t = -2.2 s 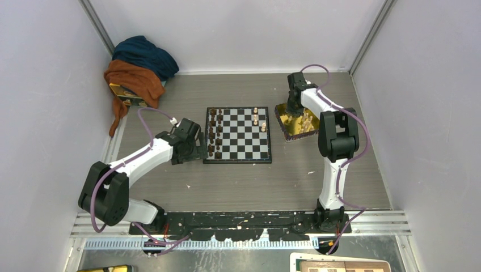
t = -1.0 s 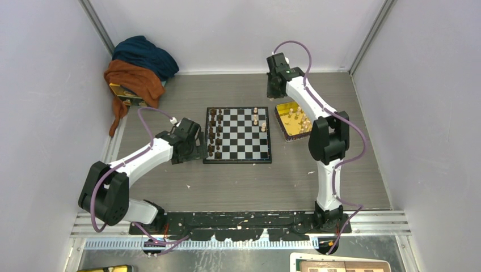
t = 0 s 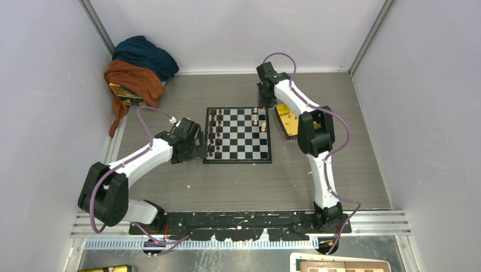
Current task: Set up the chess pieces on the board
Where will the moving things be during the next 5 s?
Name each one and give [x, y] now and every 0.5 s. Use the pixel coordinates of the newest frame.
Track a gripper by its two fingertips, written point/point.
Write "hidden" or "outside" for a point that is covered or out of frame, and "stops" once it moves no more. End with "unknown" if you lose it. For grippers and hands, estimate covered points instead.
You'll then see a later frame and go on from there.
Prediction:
robot's left gripper: [183, 160]/[204, 156] [182, 160]/[203, 155] [181, 160]/[202, 155] [179, 159]/[201, 154] [169, 147]/[191, 141] [154, 141]/[176, 133] stops
robot's right gripper: [262, 108]/[264, 108] [261, 107]/[263, 107] [260, 109]/[263, 109] [259, 109]/[264, 109] [259, 100]/[265, 100] [284, 101]/[289, 102] [288, 108]/[293, 109] [288, 108]/[293, 109] [288, 108]/[294, 110] [290, 109]/[292, 109] [286, 103]/[288, 104]

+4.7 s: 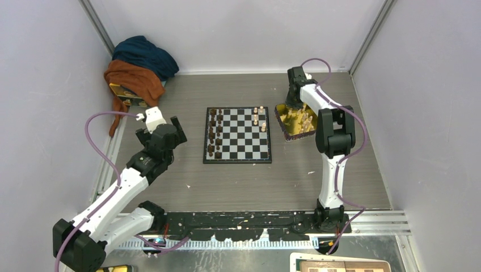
cream chess piece: [291, 112] [278, 113] [266, 133] [264, 150] [264, 155] [263, 156] [263, 156] [264, 155] hidden [264, 154] [264, 154]
robot's right gripper: [290, 109]/[292, 109] [279, 102]/[282, 102] [264, 130]/[266, 130] [263, 149]/[266, 148] [261, 149]/[263, 149] [261, 150]/[264, 150] [261, 150]/[263, 150] [263, 151]/[265, 151] [263, 152]/[268, 152] [258, 137]/[265, 137] [288, 109]/[294, 110]

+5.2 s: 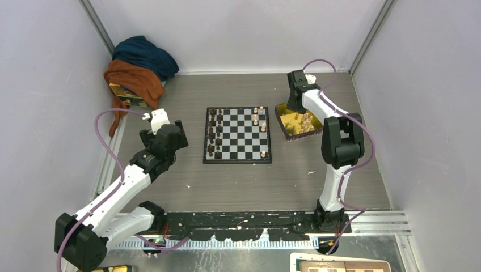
tall cream chess piece: [298, 113] [298, 113] [298, 113] [298, 112] [295, 103] [279, 116] [267, 131] [263, 134] stops
robot's right gripper: [293, 110]/[298, 112] [297, 107]/[303, 109] [298, 107]/[301, 108] [298, 107]/[300, 108] [296, 97]/[298, 98] [277, 113]/[279, 114] [266, 126]/[268, 126] [263, 130]/[265, 130] stops

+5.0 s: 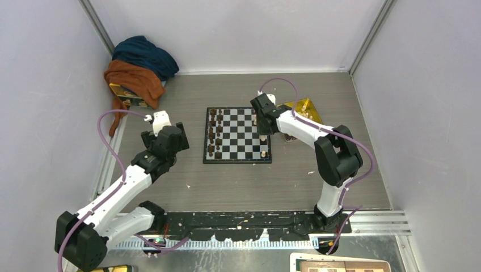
robot's right gripper: [262, 133]/[265, 133] [262, 132]/[264, 132] [262, 131]/[265, 131] [262, 129]/[265, 129] [262, 129]/[265, 129] [261, 130]/[266, 130] [263, 120]/[268, 120] [293, 107]/[298, 109] [303, 115]/[307, 116] stops

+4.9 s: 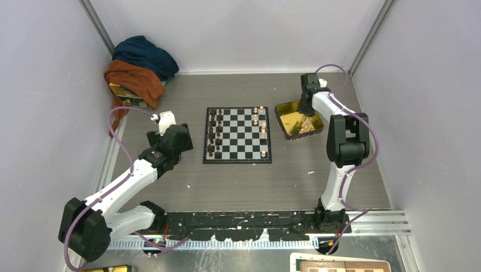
cream chess piece: [304, 118] [304, 118] [304, 117] [303, 112] [285, 102] [270, 104] [268, 109] [265, 115] [263, 120] stops
robot's right gripper: [302, 113]/[307, 115] [303, 115]/[305, 116] [303, 114]/[305, 115] [302, 108]/[304, 109] [287, 97]/[289, 98] [270, 99]/[272, 99] [264, 106]/[267, 106] [264, 113]/[266, 113] [262, 117]/[265, 117] stops

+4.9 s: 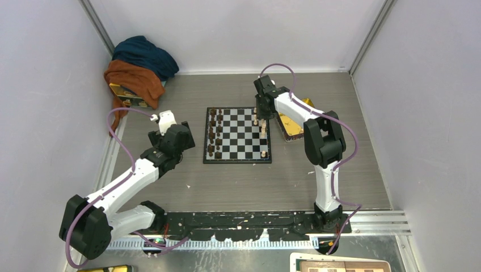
cream chess piece: hidden hidden [307, 123] [307, 123] [307, 123] [307, 123] [307, 123] [307, 123] [307, 122] [305, 114] [301, 103]
robot's right gripper: [260, 119]/[264, 119] [260, 115]/[264, 115] [272, 98]/[277, 98] [302, 112]/[307, 114] [308, 115]/[313, 118] [307, 119]/[312, 123] [307, 120]/[312, 124] [309, 120]/[311, 122] [309, 120]/[311, 122] [311, 112]/[313, 114] [298, 95]/[300, 97]

